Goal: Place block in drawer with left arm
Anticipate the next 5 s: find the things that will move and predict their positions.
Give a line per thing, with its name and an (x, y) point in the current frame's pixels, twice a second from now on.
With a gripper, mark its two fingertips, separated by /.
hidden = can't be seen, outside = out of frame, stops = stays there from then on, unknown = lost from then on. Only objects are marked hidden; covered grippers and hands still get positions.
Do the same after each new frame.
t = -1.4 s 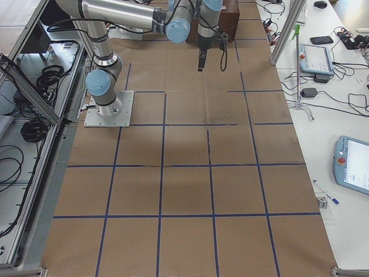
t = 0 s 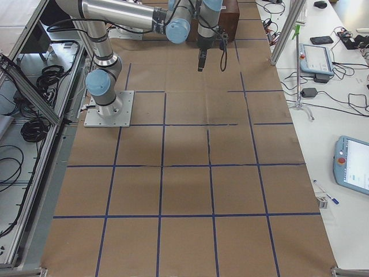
robot's left gripper: outside outside outside outside outside outside outside outside outside outside/(188, 1) outside

